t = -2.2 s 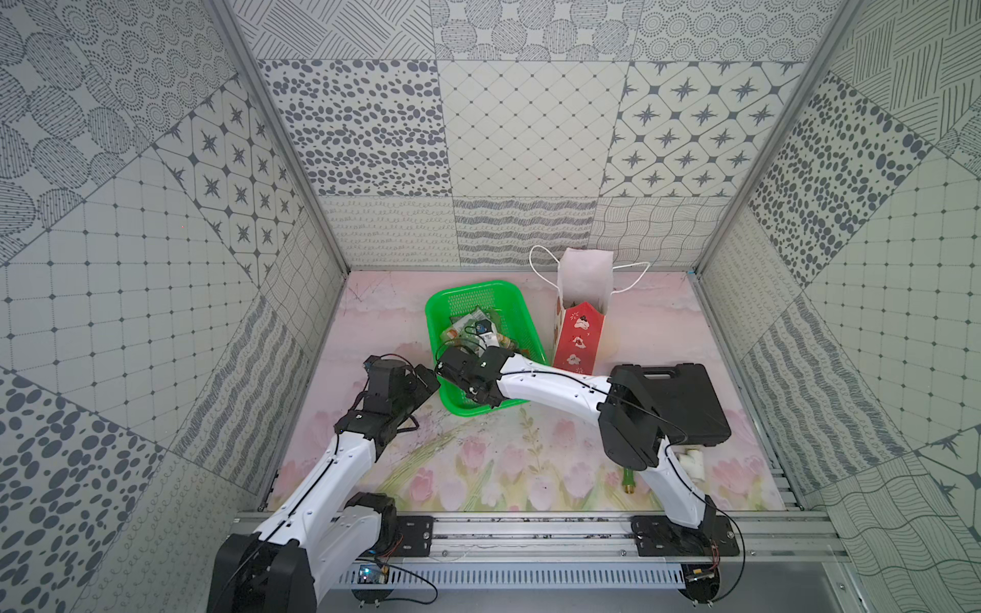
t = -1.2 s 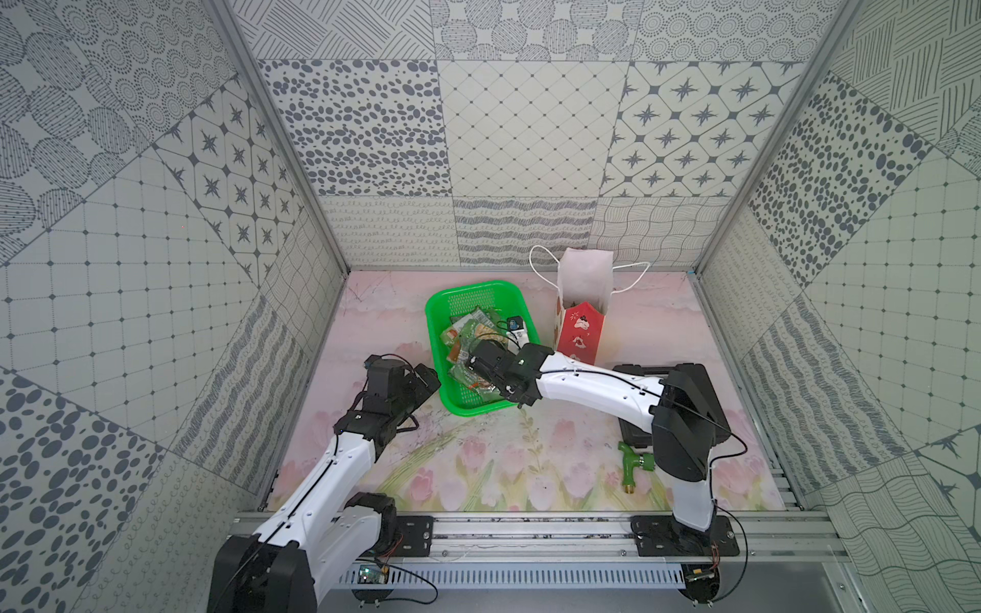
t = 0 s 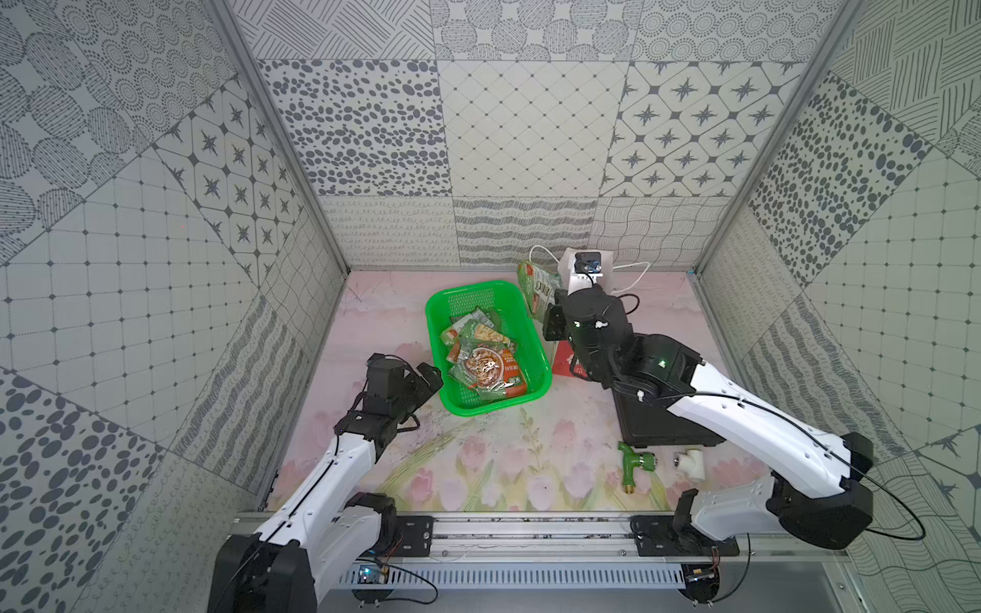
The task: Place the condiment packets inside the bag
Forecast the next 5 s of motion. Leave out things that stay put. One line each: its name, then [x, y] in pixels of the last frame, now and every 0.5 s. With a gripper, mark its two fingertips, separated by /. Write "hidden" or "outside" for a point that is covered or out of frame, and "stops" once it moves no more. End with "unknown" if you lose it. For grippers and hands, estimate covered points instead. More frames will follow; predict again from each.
green condiment packet: [540, 291] [599, 245] hidden hidden hidden hidden hidden hidden hidden hidden hidden
robot's right gripper: [557, 291]/[559, 291] [612, 251]/[613, 251] [602, 264]/[604, 264] [597, 275]/[599, 275] [592, 275]/[614, 278] [584, 283]/[618, 285] [544, 334]/[584, 322] [497, 380]/[532, 361] [481, 374]/[511, 362] [481, 370]/[507, 362] [488, 369]/[503, 364]

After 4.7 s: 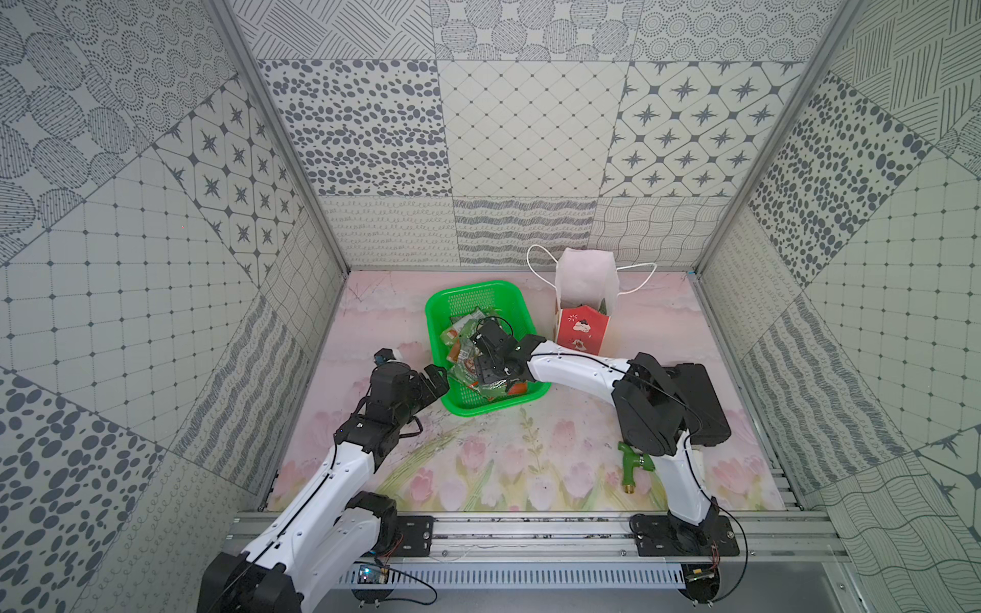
green and orange condiment packet: [491, 371] [491, 371] [491, 371] [491, 371] [491, 371] [489, 374] [488, 377] [489, 362] [509, 313] [583, 262] hidden
robot's right gripper: [481, 369]/[507, 362] [493, 367]/[499, 365] [493, 356]/[494, 355] [484, 329]/[485, 328] [482, 352]/[505, 346] [484, 353]/[504, 349] [487, 353]/[489, 353] [490, 327]/[492, 327] [518, 280]/[519, 280] [604, 233]/[606, 233] [594, 230]/[595, 230]

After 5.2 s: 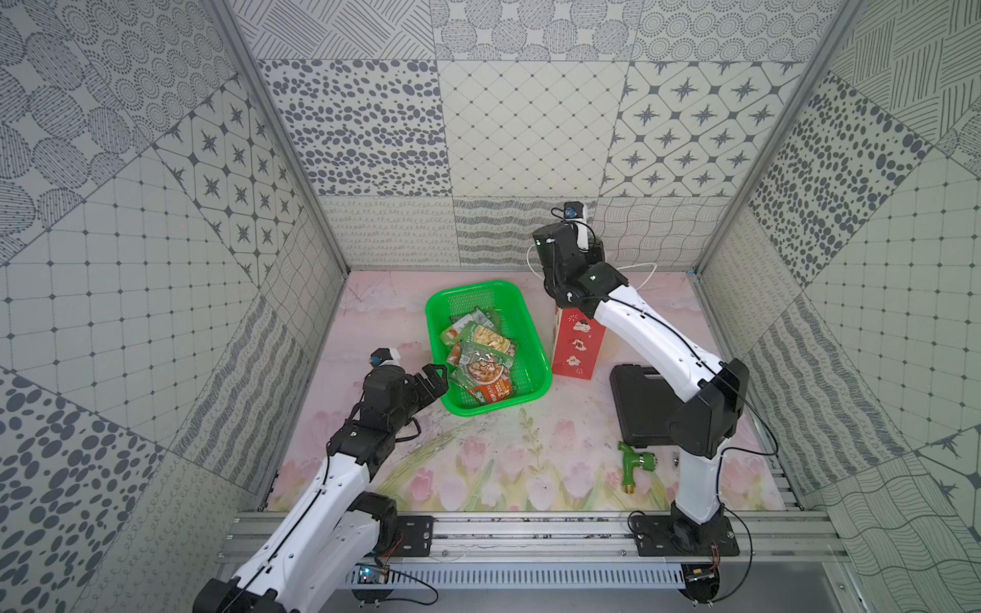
robot's left gripper: [415, 387]/[444, 368] [419, 387]/[448, 368] [431, 382]/[460, 366] [452, 374]/[481, 365] [462, 365]/[492, 358] [459, 370]/[493, 364] [457, 370]/[494, 370] [457, 370]/[493, 372] [467, 375]/[502, 378] [470, 380]/[503, 382] [503, 379]/[524, 378]
robot's right gripper: [590, 243]/[591, 243] [583, 245]/[609, 246] [583, 292]/[629, 286] [588, 360]/[627, 353] stops

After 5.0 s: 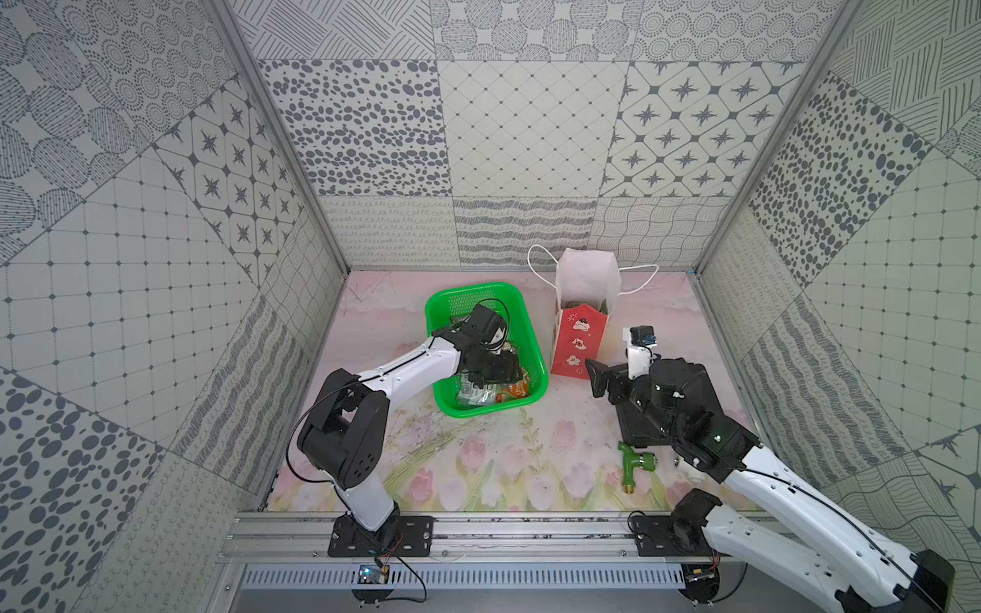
green and orange condiment packet: [504, 375] [503, 371] [498, 349] [524, 308] [569, 271] hidden hidden hidden hidden hidden hidden
robot's left gripper: [501, 380]/[523, 378] [520, 376]/[520, 376] [507, 350]/[509, 350] [538, 304]/[539, 305] [585, 279]/[586, 279] [602, 292]/[603, 293] [579, 283]/[621, 299] [518, 329]/[560, 346] [476, 357]/[516, 361] [463, 375]/[490, 370] [459, 376]/[480, 372]
robot's right gripper: [586, 360]/[625, 352] [588, 360]/[626, 351] [591, 358]/[630, 351] [611, 353]/[654, 354] [614, 352]/[657, 354] [612, 353]/[654, 355] [607, 355]/[650, 356] [609, 355]/[650, 361] [612, 378]/[651, 382] [604, 381]/[642, 382] [603, 380]/[641, 381]

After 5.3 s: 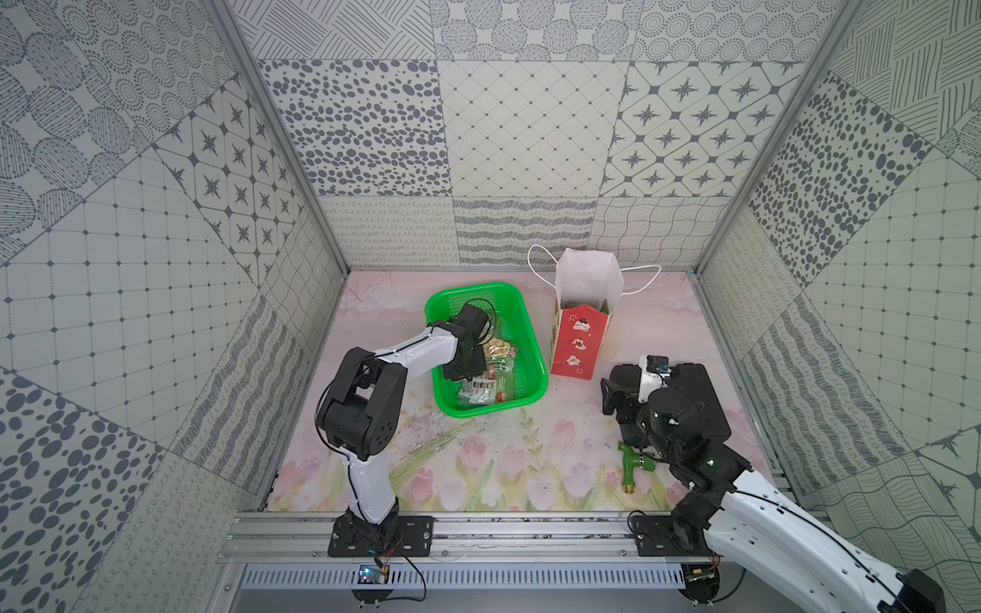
green packet with white label: [486, 382] [487, 365] [502, 328] [549, 284] [598, 258] [607, 268] [594, 295] [585, 304] stops
robot's left gripper: [464, 374]/[477, 372] [468, 357]/[470, 356] [474, 320]/[475, 320] [522, 271]/[523, 271] [576, 236]/[578, 236] [587, 245]/[589, 245] [564, 264]/[585, 269] [544, 283]/[584, 293] [480, 335]/[523, 342] [446, 359]/[483, 352] [455, 361]/[488, 353]

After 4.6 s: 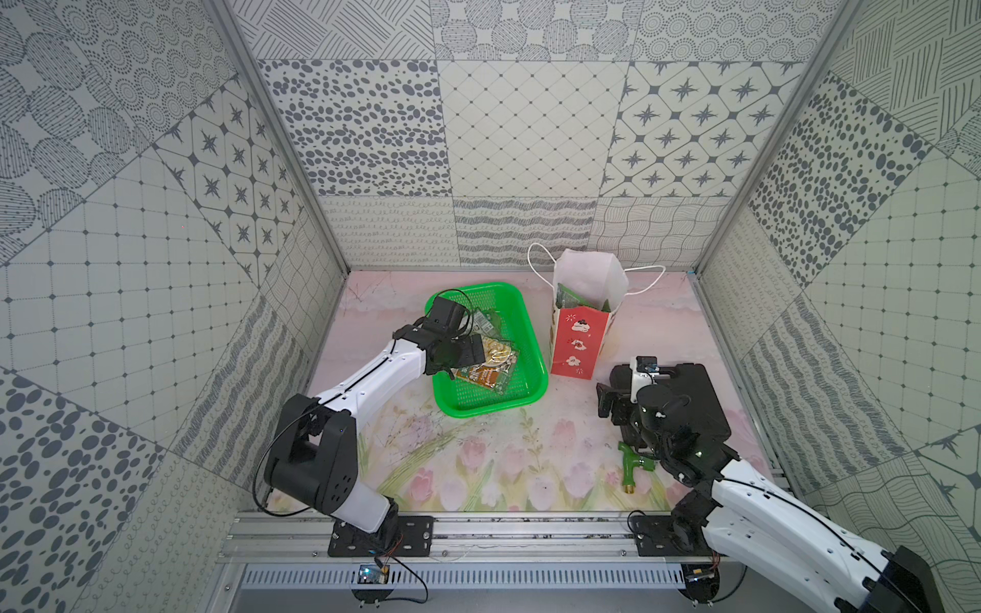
packet with yellow food picture: [486, 363] [481, 365] [483, 371] [484, 378] [483, 383] [483, 382] [482, 377] [481, 359] [495, 310] [547, 276] [595, 266]
robot's left gripper: [446, 361]/[482, 353] [455, 360]/[488, 351] [453, 355]/[486, 348] [465, 362]/[495, 351] [464, 368]/[493, 360] [473, 387]/[506, 385] [485, 378]/[487, 378] [481, 361]/[484, 360] [496, 308]/[499, 307] [550, 273]/[552, 272] [603, 261]/[605, 260]

